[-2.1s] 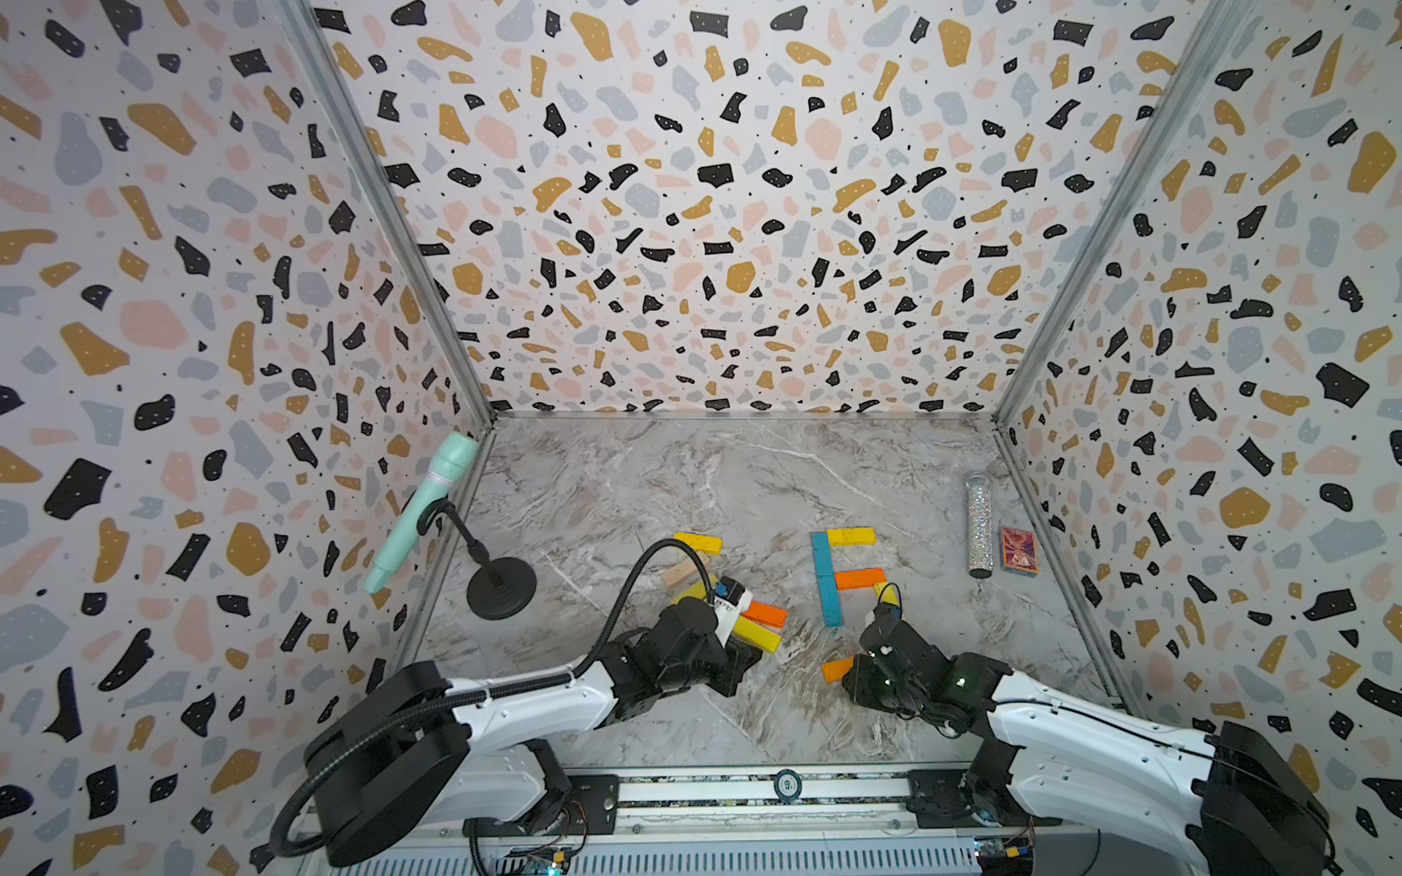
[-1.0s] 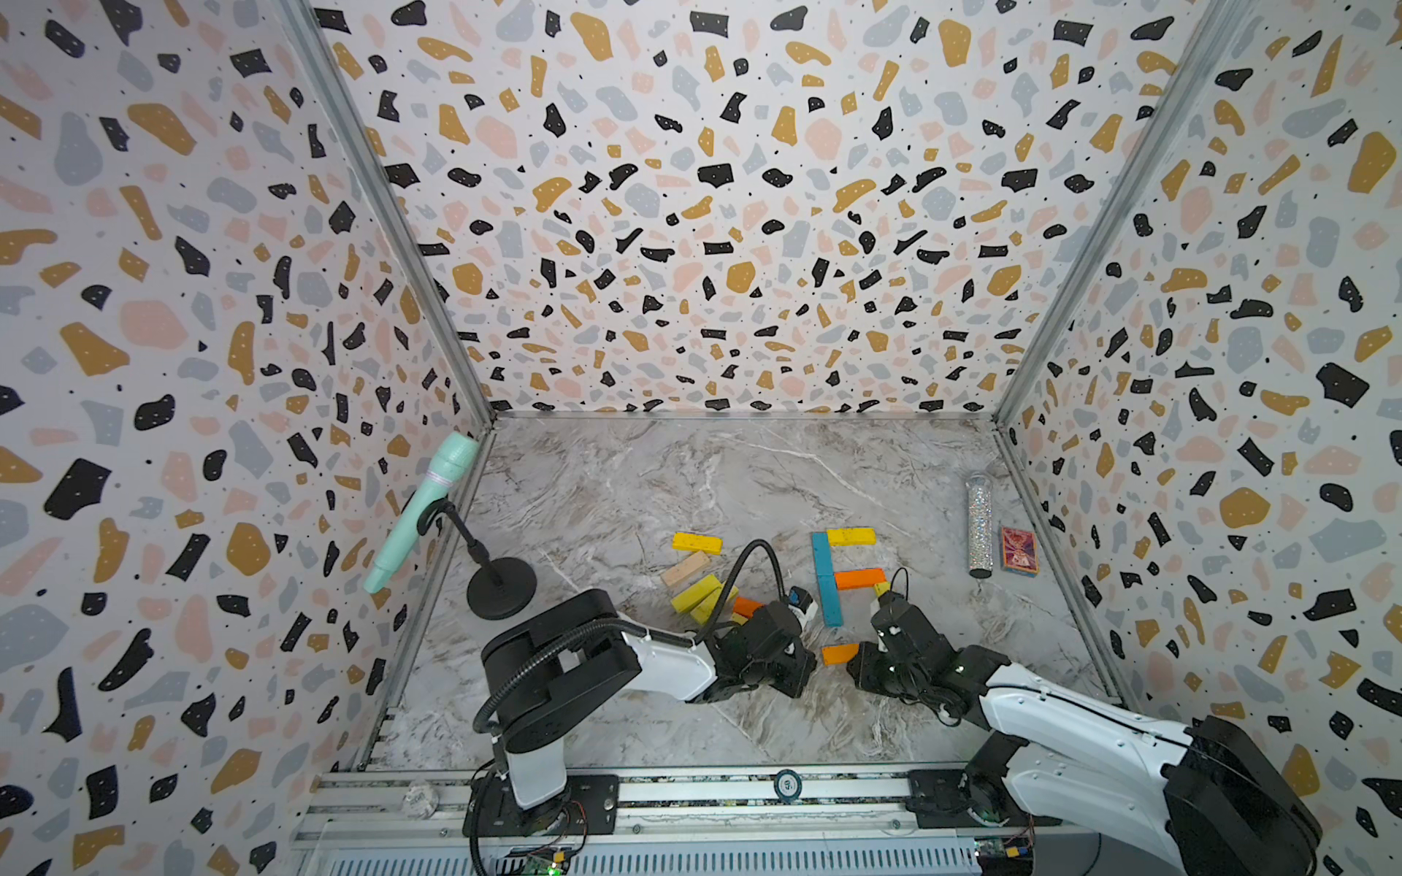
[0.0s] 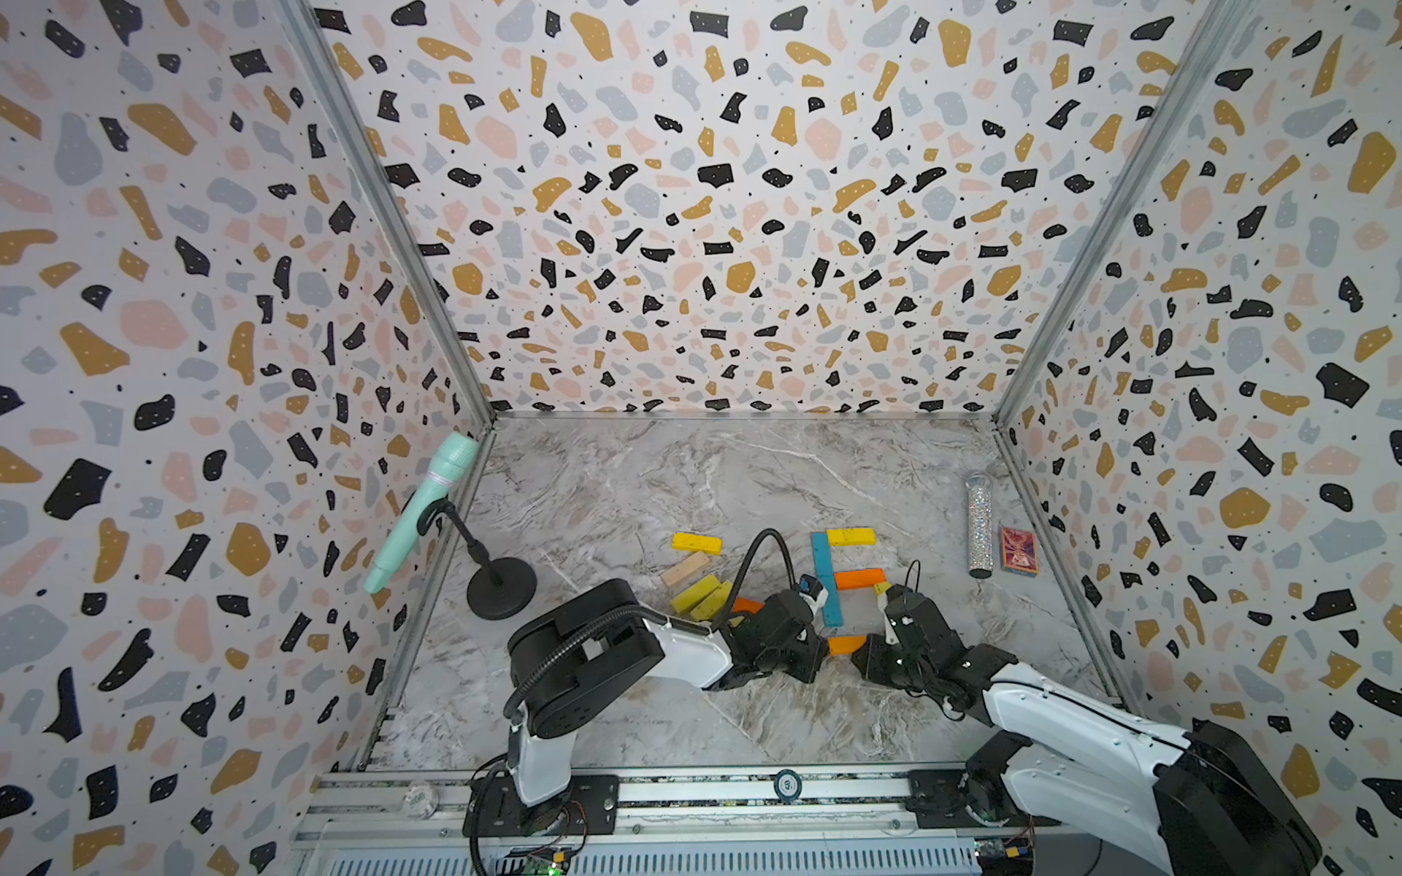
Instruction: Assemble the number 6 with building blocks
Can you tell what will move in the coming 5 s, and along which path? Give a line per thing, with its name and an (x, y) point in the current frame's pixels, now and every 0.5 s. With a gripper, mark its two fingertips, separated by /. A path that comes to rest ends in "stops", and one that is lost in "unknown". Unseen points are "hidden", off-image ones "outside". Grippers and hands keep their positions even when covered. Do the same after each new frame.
robot's right gripper: (855, 657)/(863, 659) (855, 655)/(864, 657) (855, 652)/(864, 654) (858, 651)/(867, 653) (860, 649)/(870, 651) (856, 647)/(866, 649) (876, 611)/(899, 619) (876, 604)/(908, 612) (870, 607)/(902, 615) (877, 602)/(901, 608) (861, 652)/(871, 654)

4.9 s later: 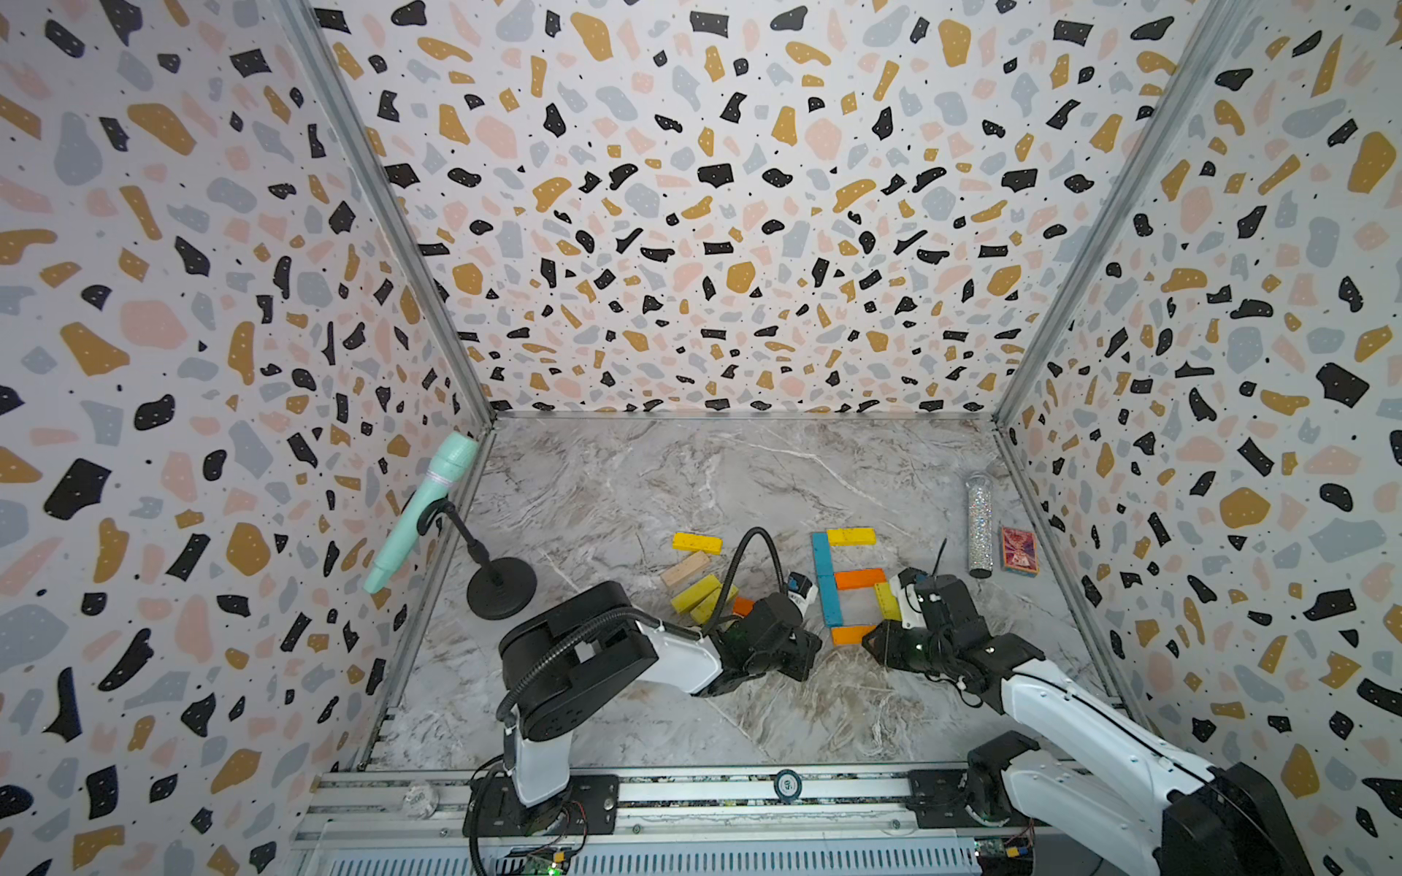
robot's right gripper: (863, 642)/(874, 644) (856, 653)/(864, 655) (852, 647)/(861, 648) (852, 644)/(860, 645) (871, 616)/(888, 621) stops

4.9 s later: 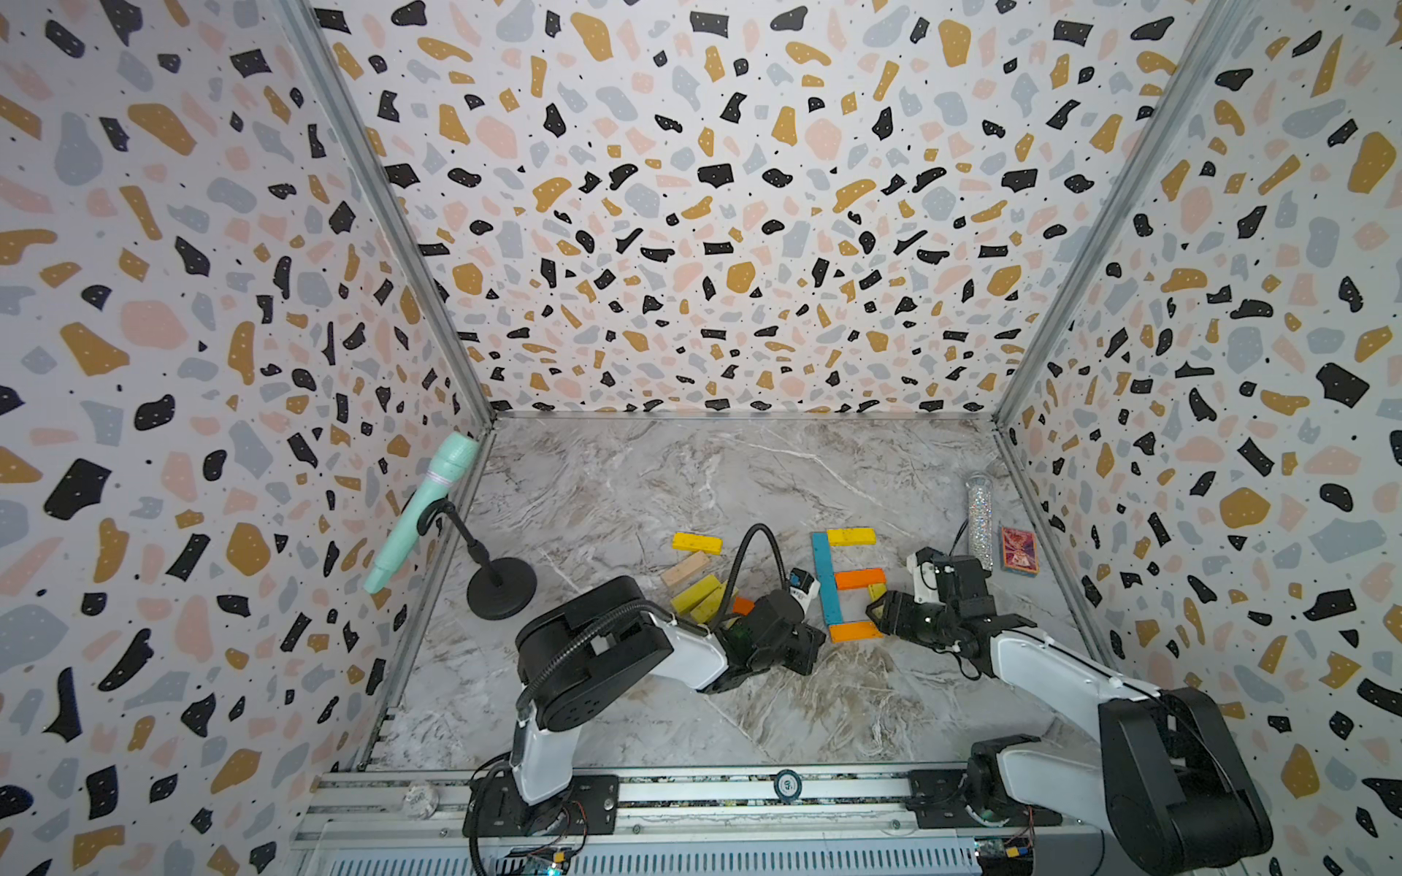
robot's left gripper: (820, 637)/(821, 638) (820, 637)/(821, 637) (802, 620)/(803, 620) (801, 615)/(802, 616) (801, 615)/(802, 615) (801, 614)/(801, 615) (801, 614)/(802, 615) (745, 502)/(784, 511) (606, 542)/(662, 535) (603, 545)/(654, 534) (597, 545)/(648, 533)
robot's right gripper: (867, 611)/(894, 620) (867, 611)/(894, 620) (872, 559)/(900, 567) (862, 563)/(889, 571) (856, 563)/(883, 571) (852, 566)/(879, 573) (852, 566)/(879, 573) (821, 536)/(850, 529) (743, 587)/(769, 569) (754, 599)/(771, 583) (769, 624)/(786, 600)

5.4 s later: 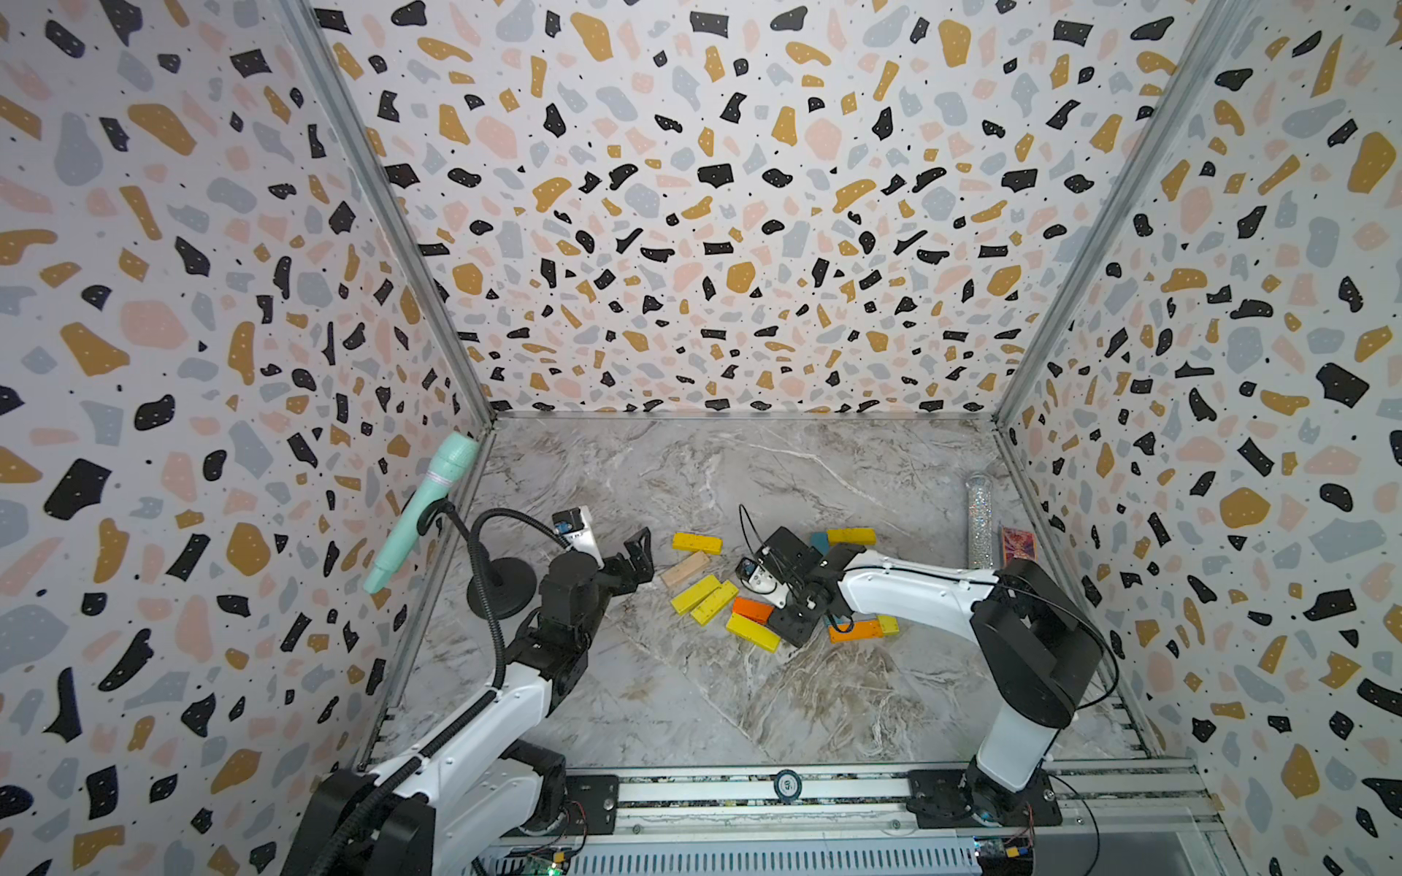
dark orange block: (756, 613) (751, 613) (754, 609) (742, 607) (750, 575) (757, 550) stops
robot's right gripper: (779, 633)/(796, 602) (756, 645)/(773, 613) (751, 620)/(763, 602) (722, 623)/(731, 613) (749, 557)/(758, 547) (748, 559)/(759, 542) (746, 544)/(764, 536) (748, 578)/(766, 573) (749, 572)/(768, 568) (745, 561)/(764, 556) (742, 561)/(761, 555)

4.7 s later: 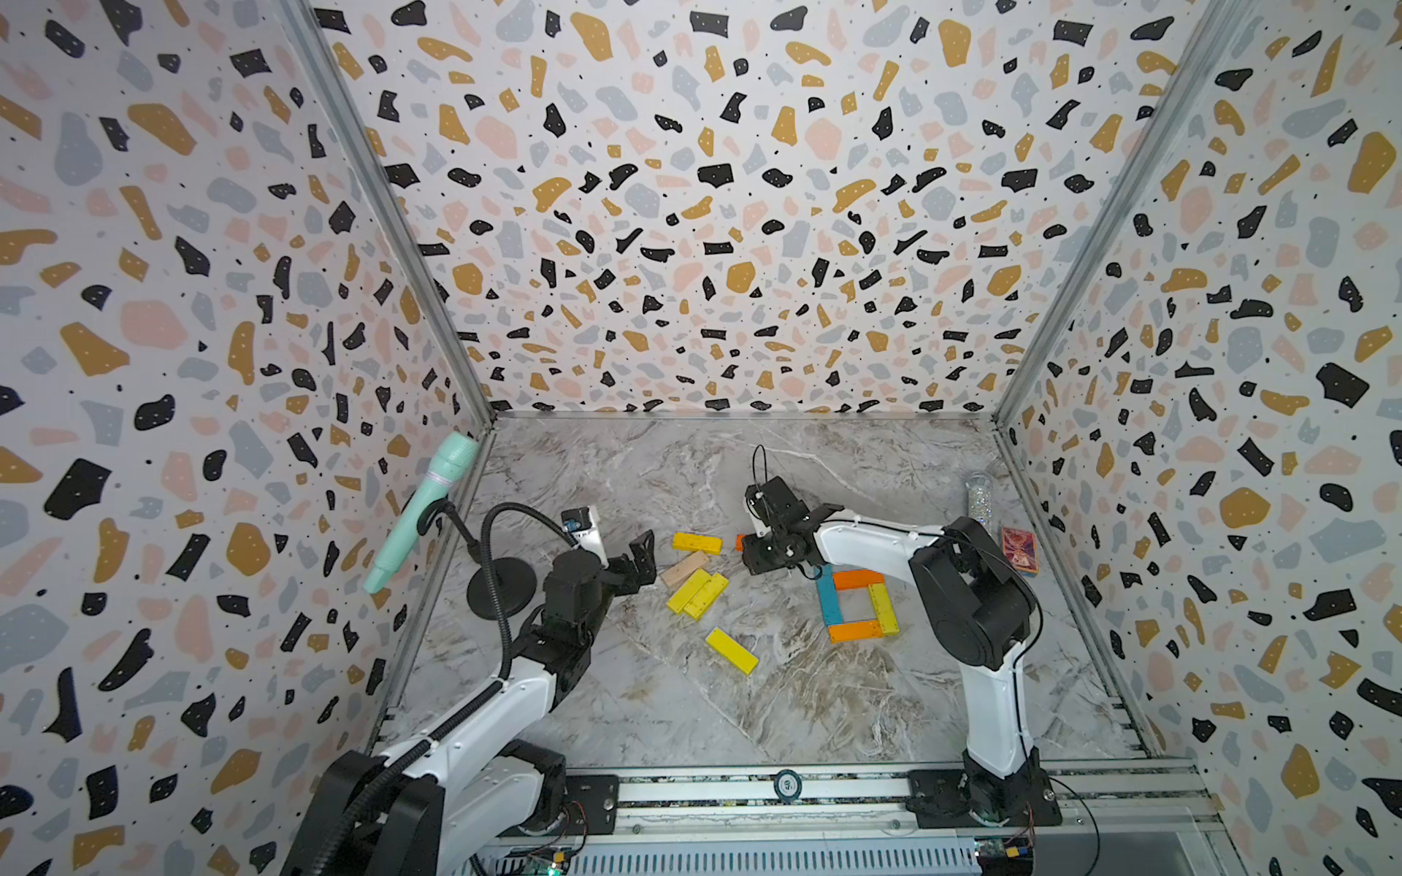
yellow block: (732, 650) (732, 650) (732, 650) (733, 644) (729, 616) (719, 576) (717, 561) stops
yellow block: (705, 596) (705, 596) (705, 596) (705, 596) (701, 589) (689, 577) stops
natural wood block: (683, 569) (683, 569) (683, 569) (683, 569) (676, 565) (660, 557) (655, 554) (655, 554) hidden hidden hidden
robot's left gripper: (593, 544)/(646, 535) (593, 544)/(646, 535) (594, 544)/(646, 536) (588, 544)/(641, 534) (588, 544)/(641, 534) (588, 545)/(641, 535) (592, 547)/(644, 538) (609, 547)/(645, 541) (671, 545)/(672, 545) (685, 560)/(686, 560) (695, 556)/(696, 556)
robot's right gripper: (745, 558)/(765, 553) (730, 576)/(751, 567) (712, 641)/(739, 619) (723, 652)/(741, 639) (723, 613)/(737, 607) (693, 572)/(707, 568) (720, 559)/(734, 555) (704, 558)/(728, 553) (734, 528)/(768, 523) (750, 533)/(785, 529) (751, 544)/(785, 540)

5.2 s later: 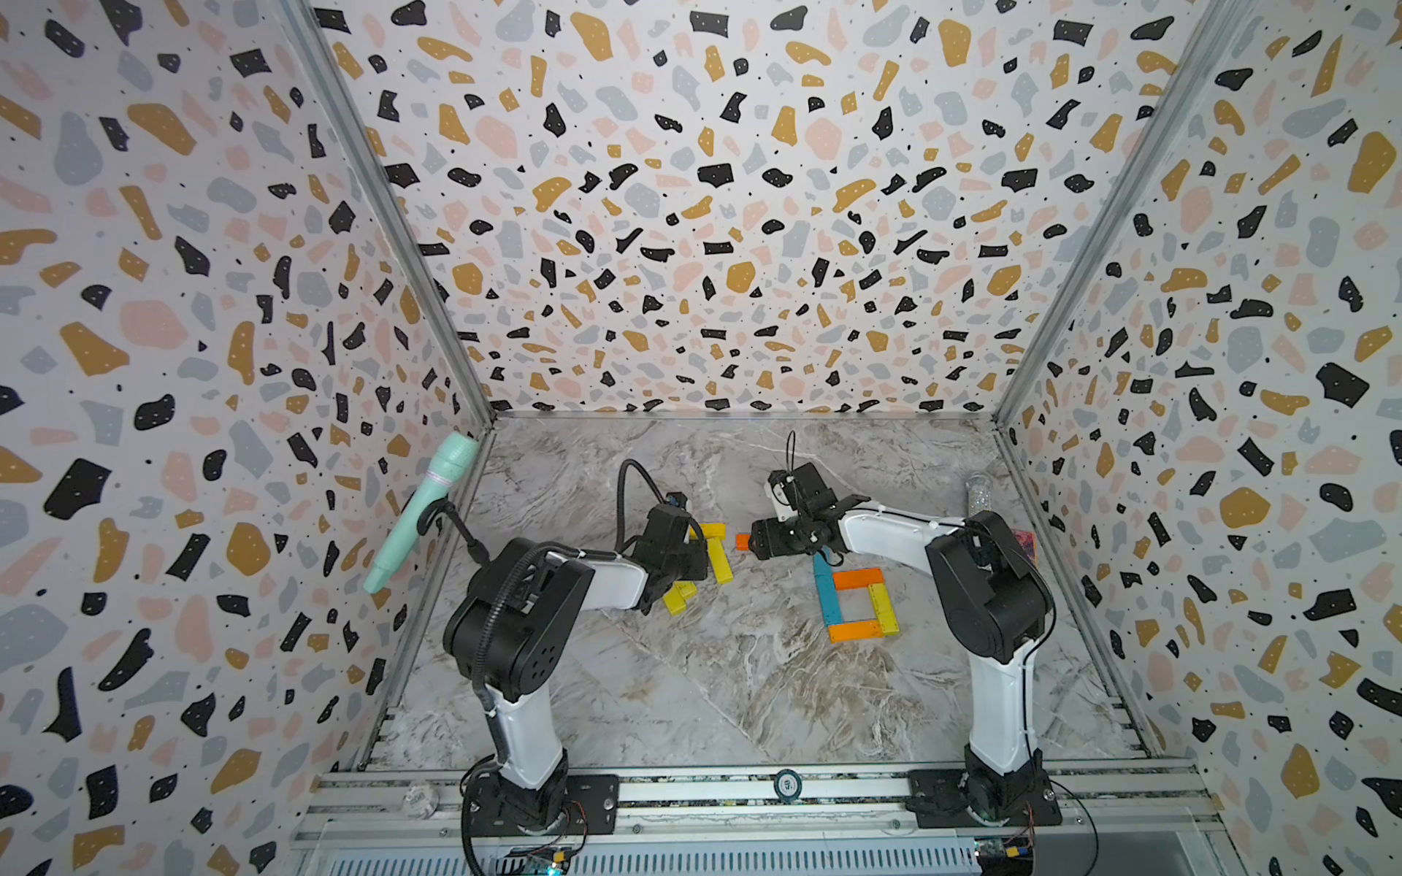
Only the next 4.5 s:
golden yellow block: (701, 530) (701, 530) (701, 530) (701, 530) (701, 530) (701, 530) (703, 529) (709, 519) (721, 503) (735, 511)
robot's left gripper: (700, 554)/(701, 554) (709, 549)/(710, 549) (710, 547)/(711, 547) (699, 532)/(700, 532) (699, 512)/(700, 512) (584, 459)/(636, 446) (549, 499)/(608, 479) (550, 509)/(608, 489) (551, 510)/(610, 490) (595, 524)/(646, 512)
robot's right gripper: (748, 545)/(782, 541) (742, 546)/(773, 540) (742, 546)/(773, 540) (744, 532)/(775, 523) (730, 524)/(761, 508) (697, 526)/(722, 502) (682, 533)/(701, 509) (689, 526)/(702, 510) (705, 501)/(714, 492) (728, 499)/(741, 494)

